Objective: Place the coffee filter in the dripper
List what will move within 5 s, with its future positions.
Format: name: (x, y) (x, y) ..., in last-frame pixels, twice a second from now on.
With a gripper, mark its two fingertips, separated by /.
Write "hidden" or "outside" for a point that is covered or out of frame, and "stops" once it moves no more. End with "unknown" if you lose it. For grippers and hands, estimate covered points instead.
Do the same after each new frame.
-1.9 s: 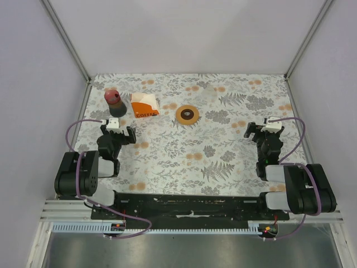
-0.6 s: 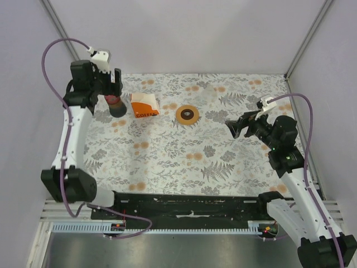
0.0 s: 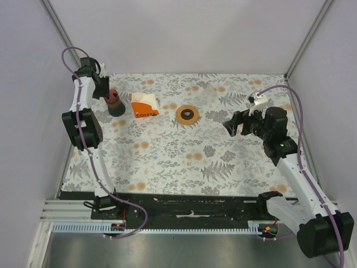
glass carafe with red rim: (114, 103) (140, 118) (166, 132) (179, 146) (184, 147) stops
wooden dripper ring: (187, 114) (187, 114) (187, 114) (187, 114) (187, 114) (187, 114) (187, 114) (187, 114) (187, 114) (187, 110) (189, 102)
robot's left gripper: (101, 98)/(109, 98) (105, 96)/(105, 96) (160, 108)/(160, 108) (179, 137)/(179, 137) (181, 134)/(186, 144) (191, 94)/(199, 106) (179, 105)/(186, 111) (179, 106)/(185, 112) (182, 109)/(188, 114) (186, 110)/(186, 110) (189, 99)/(189, 99)
robot's right gripper: (224, 123)/(240, 117) (224, 123)/(240, 118) (228, 121)/(245, 117) (231, 121)/(250, 117) (235, 116)/(254, 110) (237, 116)/(257, 111) (239, 116)/(259, 111) (238, 116)/(259, 111) (238, 116)/(259, 111) (237, 116)/(257, 111) (225, 115)/(241, 111)

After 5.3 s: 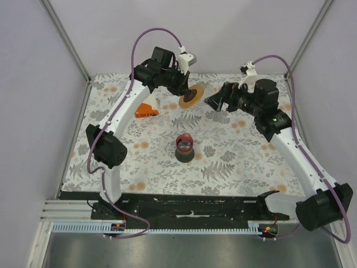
wooden dripper ring: (191, 96) (190, 100) (190, 103) (182, 128) (182, 137) (184, 139) (185, 141) (186, 146) (187, 148) (188, 150) (188, 151)
robot's left gripper: (189, 94)/(189, 94) (187, 99)/(187, 99) (164, 86)/(173, 92) (139, 96)/(149, 99) (134, 103)/(144, 106) (134, 102)/(143, 105) (134, 102)/(143, 105) (134, 102)/(143, 105) (152, 119)/(161, 121) (172, 137)/(180, 139) (178, 147)/(183, 148)
robot's right gripper: (206, 100)/(220, 98) (196, 100)/(197, 100) (197, 102)/(197, 101) (186, 132)/(186, 132) (182, 143)/(182, 143) (185, 145)/(185, 145) (185, 150)/(184, 142) (188, 156)/(186, 144) (188, 160)/(184, 146) (187, 163)/(183, 147) (186, 163)/(183, 147)

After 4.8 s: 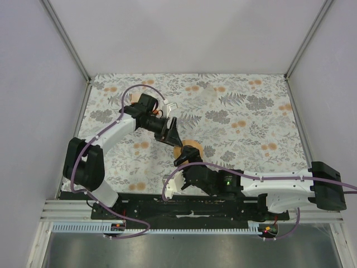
wooden dripper ring: (188, 151) (189, 150) (190, 152) (191, 151) (189, 153) (187, 156) (187, 157) (187, 155) (189, 157) (190, 161) (190, 164)
robot's left gripper: (175, 145)/(182, 146) (179, 149)/(181, 149) (182, 149)/(182, 149) (181, 149)/(181, 149) (180, 148)/(180, 148) (179, 148)/(179, 148) (179, 149)/(179, 149) (179, 148)/(179, 148) (171, 139)/(179, 142) (154, 120)/(166, 127) (150, 118)/(163, 125)
robot's right gripper: (186, 163)/(183, 147) (187, 163)/(183, 148) (188, 167)/(183, 151) (185, 170)/(179, 151) (179, 175)/(177, 151) (189, 146)/(202, 131) (190, 153)/(201, 140) (193, 148)/(196, 145) (194, 151)/(199, 145) (195, 156)/(199, 150) (193, 159)/(198, 153)

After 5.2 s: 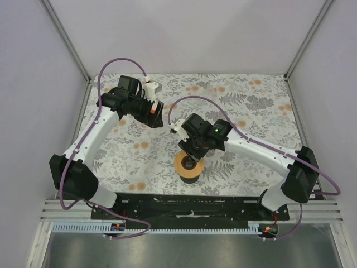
glass carafe with red rim: (189, 170) (190, 164) (190, 161) stops
wooden dripper ring: (189, 164) (190, 157) (190, 153) stops
clear glass dripper cone: (209, 93) (209, 93) (209, 93) hidden (209, 93) (209, 93) (209, 95) (209, 98) (215, 112) (212, 103) (207, 97)
robot's left gripper: (149, 118)/(162, 125) (146, 115)/(159, 122) (143, 110)/(157, 117) (143, 109)/(156, 116) (141, 110)/(154, 116) (141, 111)/(153, 116) (140, 110)/(153, 116) (140, 111)/(152, 116) (141, 112)/(153, 118) (144, 113)/(154, 119) (160, 99)/(168, 106)
robot's right gripper: (192, 158)/(197, 151) (192, 156)/(200, 144) (189, 152)/(200, 136) (207, 87)/(221, 81) (210, 81)/(217, 81) (209, 85)/(213, 86) (207, 87)/(212, 87) (210, 94)/(211, 94) (216, 112)/(217, 111) (217, 102)/(218, 102) (215, 90)/(216, 89)

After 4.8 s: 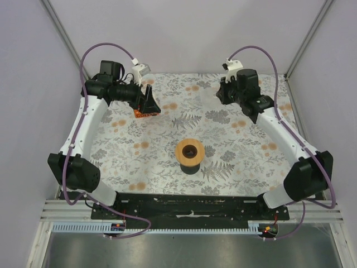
clear glass dripper cone: (210, 98) (199, 95) (191, 96) (186, 101) (187, 128) (188, 129) (189, 128) (191, 135) (190, 143) (190, 147) (187, 148)
robot's left gripper: (151, 105)/(160, 111) (177, 95)/(182, 100) (189, 100)/(189, 100) (183, 107)/(183, 107) (179, 143)/(179, 143) (179, 142)/(179, 142) (179, 139)/(177, 145) (159, 106)/(165, 125) (153, 109)/(165, 121) (171, 138)/(180, 147) (179, 145)/(180, 145)
robot's right gripper: (217, 94)/(218, 94) (208, 89)/(209, 88) (205, 92)/(206, 91) (209, 103)/(225, 92) (204, 99)/(220, 86) (189, 123)/(192, 119) (191, 122)/(191, 122) (197, 123)/(197, 123) (192, 134)/(192, 134) (192, 137)/(192, 137) (191, 137)/(191, 137)

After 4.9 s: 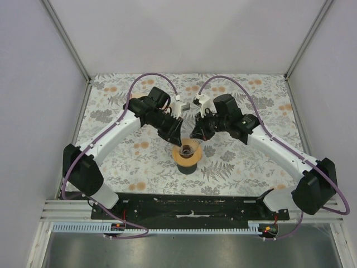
glass carafe with red rim: (187, 161) (187, 161) (189, 161) (190, 160) (190, 159) (190, 159) (193, 157) stops
wooden dripper ring: (187, 152) (187, 152) (189, 152) (190, 151) (190, 151) (190, 150) (193, 148) (196, 146) stops
clear glass dripper cone: (187, 148) (187, 150) (189, 150) (190, 149) (190, 149) (190, 147) (193, 145) (196, 143) stops
robot's left gripper: (179, 144)/(181, 145) (180, 146)/(180, 146) (183, 144)/(183, 144) (186, 143)/(186, 143) (187, 143)/(187, 143) (187, 141)/(187, 141) (172, 112)/(181, 118) (129, 91)/(145, 95) (127, 96)/(137, 98) (134, 103)/(134, 103) (126, 100)/(126, 100)
robot's right gripper: (191, 136)/(191, 136) (192, 139)/(192, 139) (190, 141)/(193, 138) (194, 140)/(194, 140) (195, 140)/(195, 140) (195, 139)/(195, 139) (197, 136)/(197, 136) (197, 136)/(205, 131) (199, 133)/(209, 127) (195, 125)/(204, 117) (157, 118)/(161, 113)

